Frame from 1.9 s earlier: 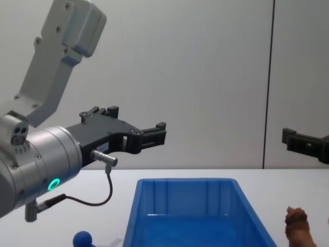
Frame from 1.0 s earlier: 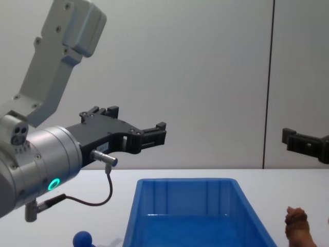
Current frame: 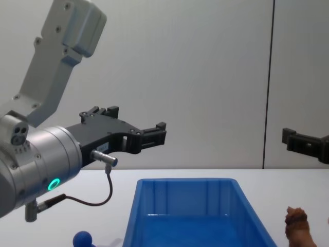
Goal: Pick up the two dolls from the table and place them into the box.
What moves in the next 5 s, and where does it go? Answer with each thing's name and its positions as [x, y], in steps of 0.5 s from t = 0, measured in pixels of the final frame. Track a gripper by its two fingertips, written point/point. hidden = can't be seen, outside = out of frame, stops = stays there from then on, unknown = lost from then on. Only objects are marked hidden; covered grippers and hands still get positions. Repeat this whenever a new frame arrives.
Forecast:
pink toy pig: [328, 221] [328, 221] [328, 221] [328, 221] [328, 221] [328, 221] [328, 222] [328, 217] [326, 189] [306, 160] [248, 164]
robot's right gripper: [285, 137]/outside [292, 138]/outside [313, 158]/outside [328, 193]/outside outside outside outside outside outside [297, 170]/[313, 167] [243, 172]/[257, 169]

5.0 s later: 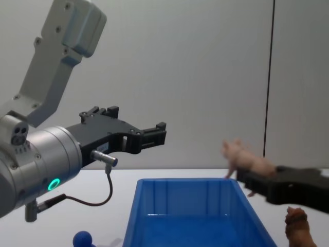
pink toy pig: [248, 164] [209, 205] [170, 246] stops
brown toy lion: [300, 232] [300, 232] [300, 232] [300, 232] [300, 232] [300, 232] [300, 232] [300, 232] [293, 213] [285, 194] [266, 183]
robot's right gripper: [243, 172]/[257, 169] [202, 192]/[225, 186] [206, 192]/[243, 183] [247, 184]/[287, 173] [285, 190]/outside [296, 211]/outside [291, 226]/outside [289, 240]/[326, 237] outside [286, 225]/[300, 223] [265, 183]/[279, 180]

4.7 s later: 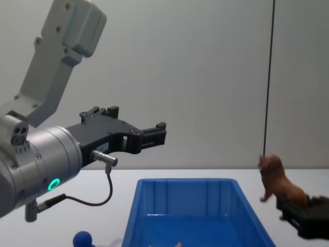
brown toy lion: [282, 186] [256, 181] [230, 181] [208, 206] [186, 231] [181, 236] stops
robot's left gripper: [115, 113]/[159, 129] [115, 113]/[159, 129] [115, 113]/[159, 129] [115, 113]/[159, 129] [115, 113]/[159, 129] [115, 113]/[159, 129] [114, 114]/[158, 130] [102, 122]/[145, 138] [94, 144]/[135, 160] [82, 171]/[121, 186] [67, 190]/[106, 206]
robot's right gripper: [280, 204]/[293, 201] [254, 182]/[267, 179] [228, 187]/[243, 184] [212, 181]/[244, 175] [236, 172]/[276, 166] [276, 170]/[320, 167] [294, 171]/outside [300, 172]/outside stops

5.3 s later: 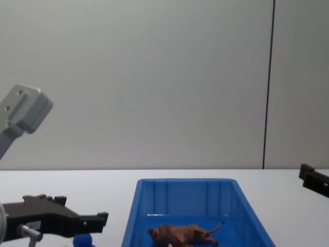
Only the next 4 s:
pink toy pig: [170, 246] [170, 246] [170, 246] [170, 246] [170, 246] [170, 246] [170, 246] [177, 246] [178, 246]
blue toy duck: [83, 242] [83, 242] [84, 241] [88, 232] [101, 192] [126, 161] [161, 150] [210, 240] [208, 242]
robot's left gripper: [63, 201]/[102, 217] [64, 219]/[99, 235] [71, 232]/[88, 240] [78, 227]/[87, 232] [90, 184]/[97, 187] [118, 146]/[122, 148] [149, 135]/[158, 138] [158, 131]/[184, 141] [157, 130]/[192, 144]

